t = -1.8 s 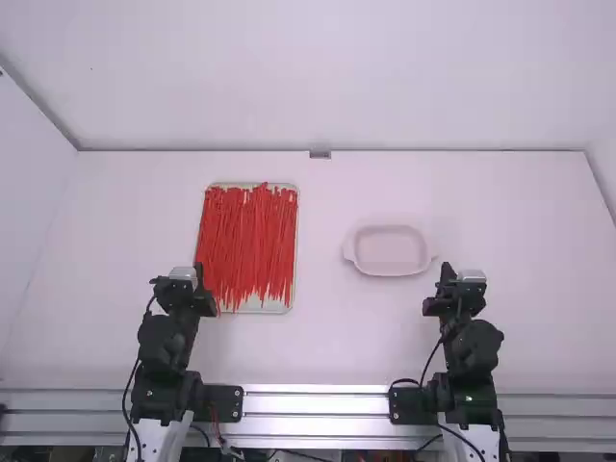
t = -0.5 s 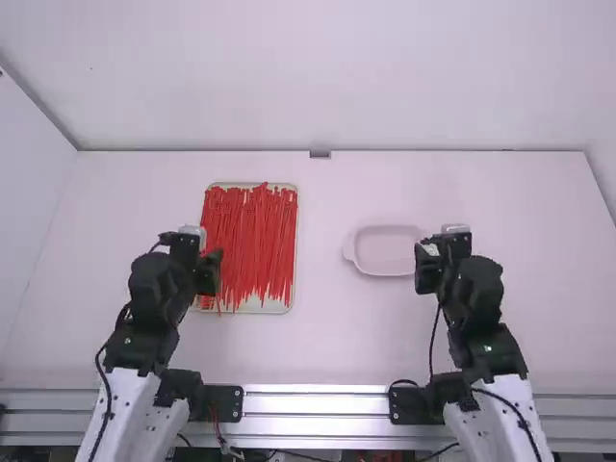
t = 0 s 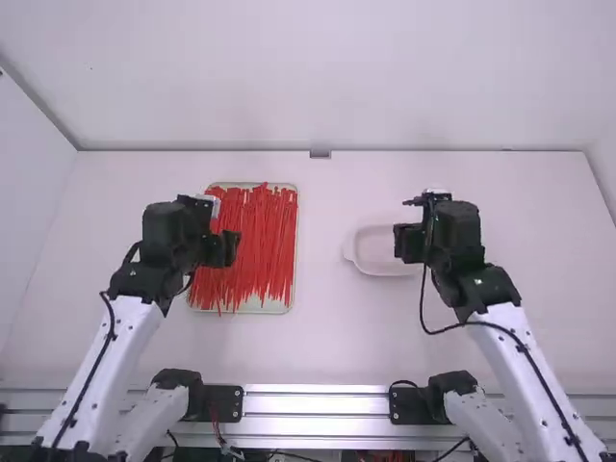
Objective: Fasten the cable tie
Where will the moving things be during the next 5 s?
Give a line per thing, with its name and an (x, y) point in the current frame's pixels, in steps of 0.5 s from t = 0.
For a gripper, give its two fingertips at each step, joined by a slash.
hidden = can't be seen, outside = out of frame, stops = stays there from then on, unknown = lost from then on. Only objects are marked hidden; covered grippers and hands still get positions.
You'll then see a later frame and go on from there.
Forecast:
robot's left gripper: (212, 232)/(241, 236) (220, 222)/(256, 226) (223, 221)/(260, 222) (221, 218)/(258, 220) (210, 209)/(249, 208) (216, 186)/(254, 183) (228, 197)/(260, 194) (237, 205)/(263, 204) (240, 205)/(252, 205) (243, 216)/(251, 215) (246, 216)/(248, 216)
robot's right gripper: (396, 226)/(430, 223) (375, 226)/(415, 224) (368, 222)/(410, 220) stops

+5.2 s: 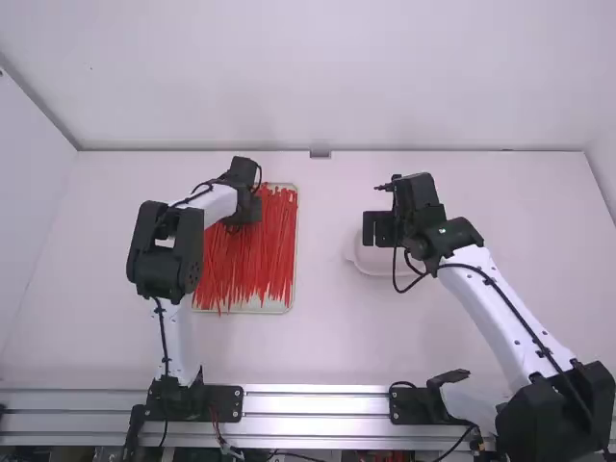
robot's left gripper: (244, 217)/(245, 216) (240, 199)/(241, 199) (236, 198)/(244, 197) (243, 205)/(249, 205) (241, 203)/(246, 202) (243, 206)/(251, 206) (235, 212)/(255, 211) (234, 202)/(251, 201) (235, 206)/(251, 205) stops

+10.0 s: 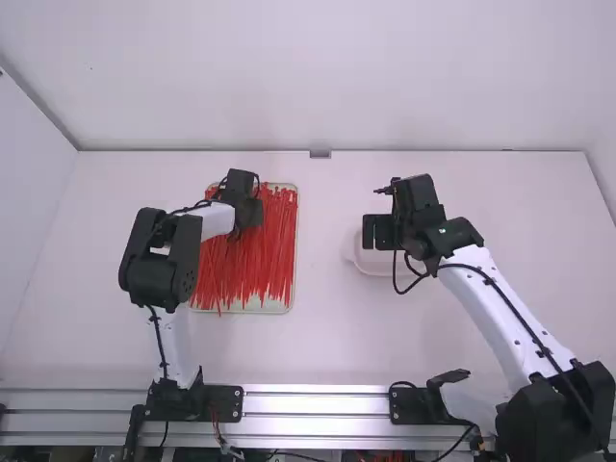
red cable tie: (244, 246) (244, 246) (244, 246) (242, 241) (234, 214) (226, 187) (220, 172) (222, 202) (242, 216) (258, 218) (263, 220)
robot's left gripper: (246, 213)/(251, 212) (247, 212)/(251, 211) (247, 212)/(250, 212) (248, 211)/(250, 211) (245, 195)/(247, 195) (237, 136)/(238, 136) (196, 107)/(198, 107) (209, 172)/(210, 172) (241, 176)/(243, 176) (259, 172)/(261, 173) (247, 173)/(248, 173)
robot's right gripper: (366, 228)/(408, 227) (367, 230)/(408, 228) (367, 231)/(409, 229) (367, 230)/(409, 229) (367, 230)/(409, 228) (365, 225)/(407, 223) (354, 212)/(395, 207) (316, 213)/(343, 193) (275, 244)/(293, 210) (248, 245)/(271, 217) (262, 225)/(267, 221)

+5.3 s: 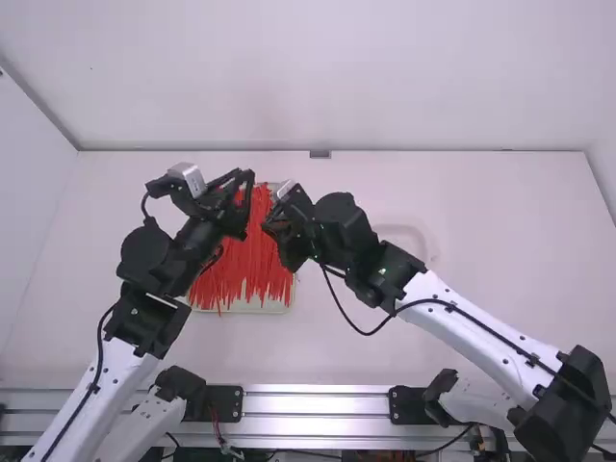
red cable tie: (267, 221) (292, 206) (317, 191) (297, 208) (296, 206) (294, 194) (291, 183) (311, 153) (371, 102) (428, 90) (443, 97)
robot's left gripper: (244, 172)/(252, 173) (232, 161)/(259, 171) (263, 133)/(277, 175) (290, 148)/(290, 176) (299, 166)/(299, 170) (296, 154)/(296, 154) (293, 132)/(293, 132) (284, 104)/(285, 154) (275, 108)/(281, 151) (268, 97)/(282, 137) (268, 98)/(282, 138)
robot's right gripper: (265, 223)/(265, 223) (298, 205)/(298, 205) (312, 187)/(312, 187) (287, 209)/(287, 209) (284, 211)/(284, 211) (286, 225)/(286, 211) (285, 233)/(285, 233) (293, 218)/(293, 218) (342, 159)/(342, 159) (393, 142)/(393, 142) (425, 148)/(425, 148)

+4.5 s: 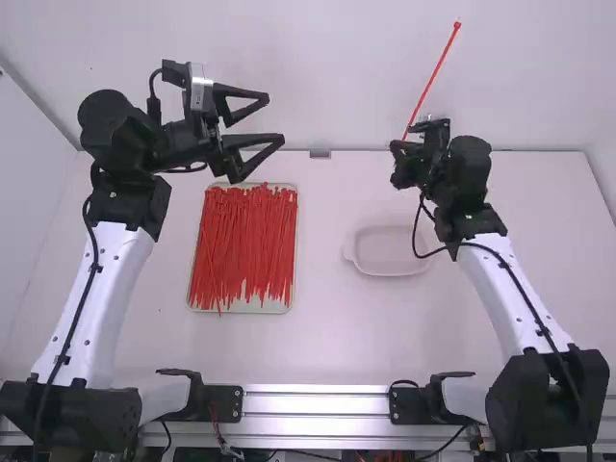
red cable tie: (428, 90) (443, 97) (440, 99) (375, 90) (325, 110) (296, 121) (293, 123) (290, 133) (290, 152) (289, 171) (287, 181)
robot's left gripper: (268, 97)/(282, 137) (268, 98)/(282, 138) (264, 95)/(281, 131) (248, 82)/(274, 103) (239, 74)/(265, 76) (260, 75)/(267, 74) (262, 72)/(262, 72) (250, 80)/(250, 80) (271, 108)/(271, 108) (280, 138)/(280, 138) (280, 140)/(280, 140)
robot's right gripper: (393, 142)/(393, 142) (425, 148)/(425, 148) (422, 151)/(422, 151) (384, 142)/(384, 142) (353, 153)/(353, 153) (344, 162)/(344, 162) (336, 165)/(339, 165) (269, 201)/(305, 187) (304, 182)/(358, 148) (296, 195)/(316, 152) (286, 202)/(286, 187)

